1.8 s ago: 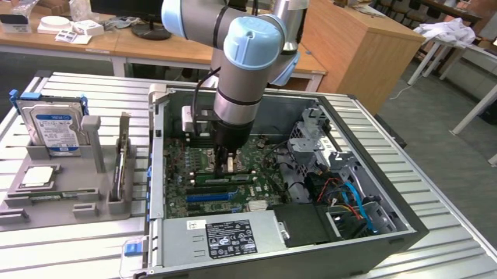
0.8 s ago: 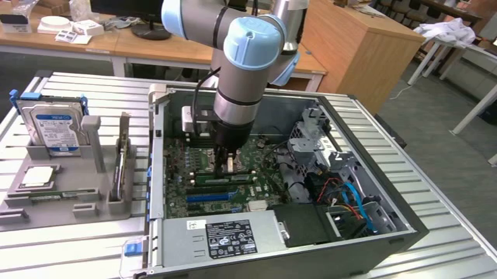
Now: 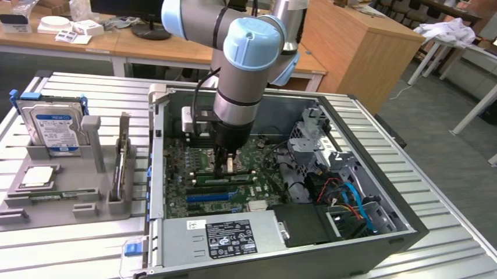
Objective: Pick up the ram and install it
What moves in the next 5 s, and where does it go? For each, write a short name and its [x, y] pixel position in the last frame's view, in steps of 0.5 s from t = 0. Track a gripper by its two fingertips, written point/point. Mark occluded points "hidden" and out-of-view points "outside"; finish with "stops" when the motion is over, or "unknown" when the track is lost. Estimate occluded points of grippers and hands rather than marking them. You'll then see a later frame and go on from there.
gripper: [217, 178]/[217, 178] [217, 178]/[217, 178] [217, 178]/[217, 178] [217, 178]/[217, 178] [218, 175]/[218, 175] [219, 171]/[219, 171] [220, 166]/[220, 166] [221, 160]/[221, 161] [223, 154]/[223, 155] [224, 150]/[224, 150] [225, 145]/[225, 145]

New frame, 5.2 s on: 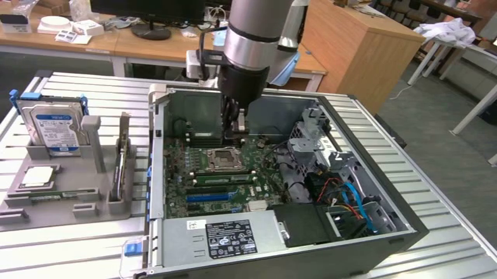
gripper: [225, 144]/[225, 144] [226, 139]/[226, 140] [227, 136]/[227, 136] [227, 135]/[227, 135] [229, 135]/[229, 135] [233, 135]/[233, 135] [238, 135]/[238, 135] [242, 135]/[242, 135] stops

